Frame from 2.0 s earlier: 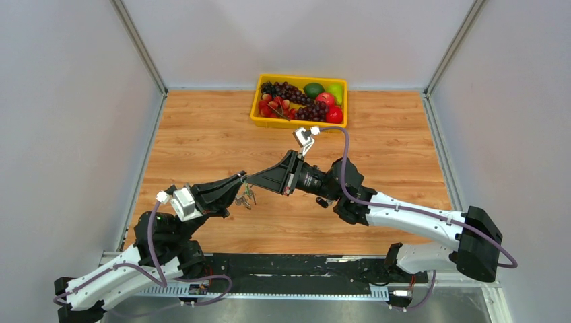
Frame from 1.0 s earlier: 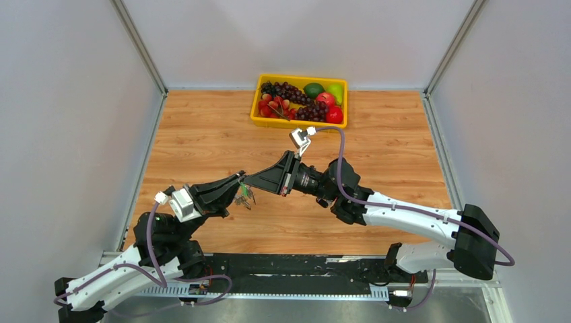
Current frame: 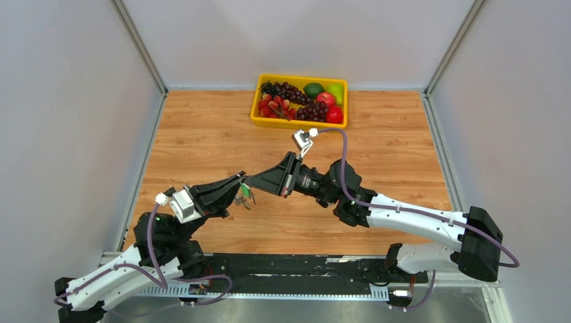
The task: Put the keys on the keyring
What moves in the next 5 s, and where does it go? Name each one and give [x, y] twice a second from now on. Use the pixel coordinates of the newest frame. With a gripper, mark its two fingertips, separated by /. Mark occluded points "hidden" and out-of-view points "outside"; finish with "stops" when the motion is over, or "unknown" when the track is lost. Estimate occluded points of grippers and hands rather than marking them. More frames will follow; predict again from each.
metal keyring with tagged keys: [245, 192] [245, 192] [245, 192] [245, 191] [244, 187] [242, 183] [238, 180] stops
robot's left gripper: [246, 174]/[246, 174] [246, 174]/[246, 174] [246, 174]/[246, 174] [246, 174]/[246, 174] [243, 170]/[243, 170] [242, 168]/[242, 168] [235, 165]/[235, 165] stops
robot's right gripper: [246, 179]/[246, 179] [245, 178]/[245, 178] [245, 178]/[245, 178] [247, 178]/[247, 178] [248, 181]/[248, 181] [247, 170]/[247, 170] [246, 174]/[246, 174] [239, 171]/[239, 171] stops

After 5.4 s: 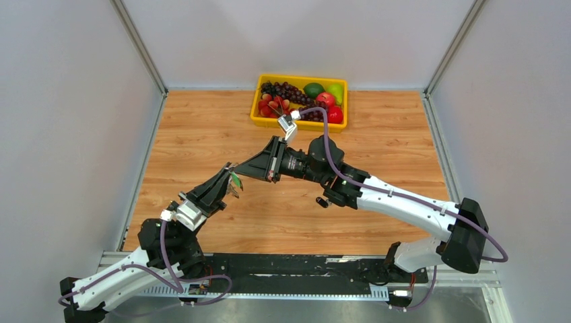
metal keyring with tagged keys: [234, 180] [234, 180] [233, 180] [233, 180] [233, 181] [234, 182] [235, 184] [237, 180] [238, 174] [242, 171] [247, 175]
robot's left gripper: [232, 165]/[232, 165] [232, 164]/[232, 164] [231, 164]/[231, 164] [231, 164]/[231, 164] [231, 164]/[231, 164] [233, 165]/[233, 165] [236, 163]/[241, 167] [239, 164]/[239, 164] [232, 160]/[232, 160] [237, 158]/[237, 158] [248, 157]/[248, 157]
robot's right gripper: [235, 168]/[235, 168] [233, 169]/[233, 169] [231, 170]/[231, 170] [230, 169]/[230, 169] [231, 167]/[231, 167] [230, 168]/[230, 168] [232, 167]/[232, 167] [238, 167]/[238, 167] [253, 186]/[253, 186] [268, 188]/[270, 187] [291, 194]/[297, 193]

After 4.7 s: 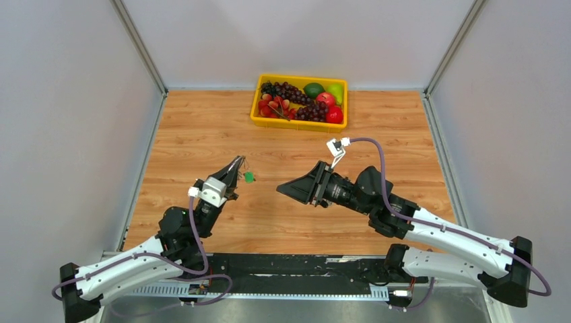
metal keyring with tagged keys: [244, 170] [247, 176] hidden [275, 198] [273, 198] [270, 197] stops
robot's left gripper: [241, 156]/[241, 156] [253, 163]/[253, 163] [263, 175]/[263, 175] [275, 172]/[280, 176] [277, 155]/[290, 162] [250, 159]/[271, 167] [221, 166]/[247, 174] [210, 169]/[236, 178] [210, 172]/[236, 181] stops
robot's right gripper: [277, 188]/[280, 187] [296, 197]/[302, 197] [300, 208]/[308, 207] [304, 211]/[312, 210] [309, 208]/[321, 208] [293, 210]/[305, 205] [266, 211]/[277, 206] [260, 206]/[268, 202] stops

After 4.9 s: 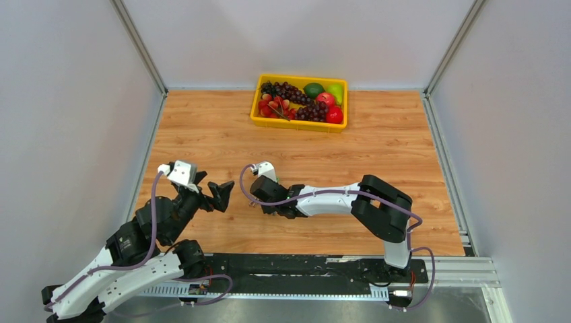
metal keyring with tagged keys: [266, 195] [266, 195] [266, 195] [266, 195] [266, 195] [265, 195] [269, 200] [280, 199] [284, 205] stops
robot's left gripper: [207, 172]/[233, 181] [206, 173]/[232, 182] [205, 173]/[231, 182] [205, 173]/[231, 182] [205, 173]/[231, 182] [205, 173]/[231, 182] [217, 176]/[241, 189] [246, 182]/[263, 202] [265, 189]/[277, 212] [273, 191]/[283, 216] [275, 188]/[286, 213]
robot's right gripper: [263, 203]/[267, 201] [263, 203]/[267, 201] [261, 206]/[267, 203] [261, 206]/[267, 203] [265, 207]/[268, 206] [275, 207]/[275, 207] [275, 200]/[275, 200] [286, 199]/[286, 199] [297, 200]/[297, 200] [294, 203]/[294, 203] [290, 200]/[290, 200]

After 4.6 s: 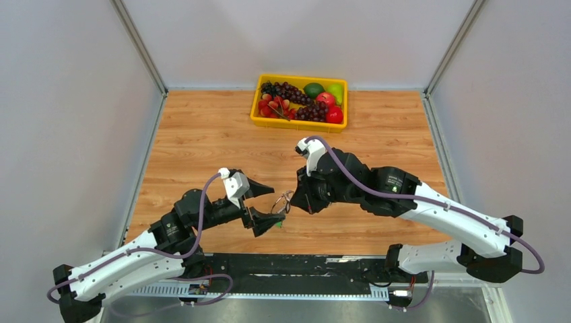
metal keyring with tagged keys: [281, 206] [280, 203] [280, 201] [282, 201] [283, 203] [282, 203] [283, 203] [284, 202] [282, 197] stops
robot's left gripper: [274, 191]/[285, 215] [274, 188]/[285, 212] [275, 193]/[281, 204] [276, 197]/[278, 199] [275, 193]/[279, 200] [264, 186]/[274, 206] [272, 195]/[280, 210] [280, 200]/[280, 200] [280, 193]/[280, 193] stops
robot's right gripper: [292, 201]/[292, 201] [290, 201]/[290, 201] [291, 198]/[291, 198] [292, 197]/[292, 197] [292, 196]/[292, 196] [292, 196]/[292, 196] [290, 195]/[290, 195] [290, 195]/[290, 195] [286, 193]/[286, 193] [285, 192]/[285, 192] [279, 194]/[279, 194]

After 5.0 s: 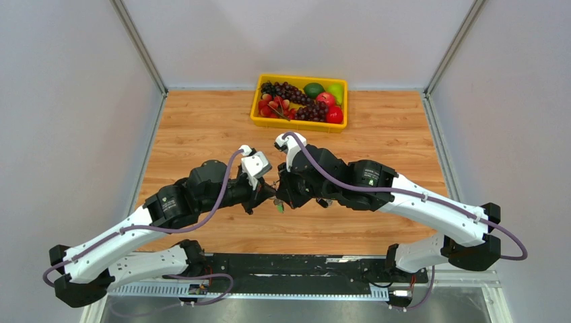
metal keyring with tagged keys: [278, 195] hidden hidden hidden [267, 185] [265, 188] [262, 194] [260, 196] [258, 198] stops
robot's left gripper: [276, 192]/[276, 192] [270, 194]/[270, 194] [267, 191]/[267, 191] [263, 186]/[263, 186] [262, 185]/[262, 185] [261, 189]/[261, 189] [257, 198]/[257, 198] [254, 202]/[254, 202] [254, 204]/[254, 204] [252, 205]/[252, 205] [251, 207]/[251, 208]
robot's right gripper: [278, 194]/[278, 194] [267, 198]/[267, 198] [259, 200]/[269, 190] [268, 205]/[276, 192] [259, 226]/[264, 212] [256, 225]/[261, 214] [257, 218]/[261, 207] [252, 210]/[255, 200] [247, 210]/[250, 202] [247, 208]/[247, 207] [249, 204]/[249, 204]

